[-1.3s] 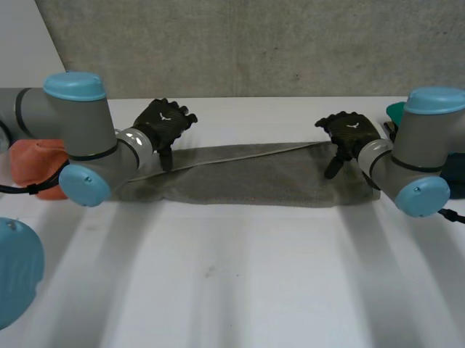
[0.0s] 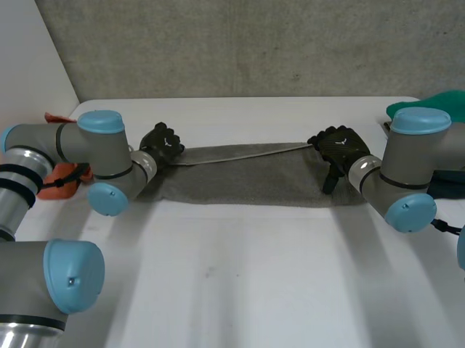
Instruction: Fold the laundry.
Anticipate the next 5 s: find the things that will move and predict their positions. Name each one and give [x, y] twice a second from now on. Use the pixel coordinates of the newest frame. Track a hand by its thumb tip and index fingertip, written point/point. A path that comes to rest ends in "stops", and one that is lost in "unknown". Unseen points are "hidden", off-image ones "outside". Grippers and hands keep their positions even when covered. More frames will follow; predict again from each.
gray towel: [248, 175] [236, 165] [222, 156] [206, 153] [221, 157] [235, 162] [248, 170] [253, 192] [247, 156] [225, 33] [235, 116]
left robot hand: [169, 165]/[182, 149] [155, 130]/[174, 110] [140, 102]/[162, 79] [125, 106]/[142, 82] [124, 124]/[139, 101] [123, 141]/[136, 120] [120, 163]/[132, 144] [110, 207]/[125, 192] [99, 175]/[113, 162] [86, 30]/[94, 15] [103, 119]/[114, 102]
right robot hand: [326, 192]/[309, 141] [323, 172]/[304, 118] [316, 152]/[297, 101] [301, 139]/[287, 108] [310, 160]/[288, 128] [319, 181]/[289, 148] [333, 203]/[297, 170] [368, 229]/[328, 202] [385, 186]/[353, 160] [375, 39]/[369, 9] [359, 134]/[338, 100]

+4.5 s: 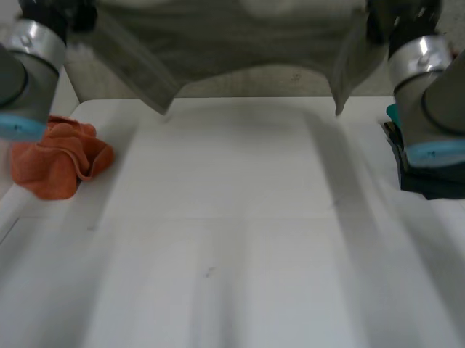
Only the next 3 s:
gray towel: [225, 33] [235, 116] [242, 166] [241, 144] [237, 89] [233, 89] [232, 154]
left robot hand: [86, 30]/[94, 15] [103, 119]/[114, 102] [110, 172]/[122, 154] [106, 172]/[118, 154] outside outside [104, 170]/[118, 151]
right robot hand: [375, 39]/[369, 9] [359, 134]/[338, 100] [352, 189]/[322, 159] [354, 187]/[325, 165] outside outside [373, 174]/[361, 155]

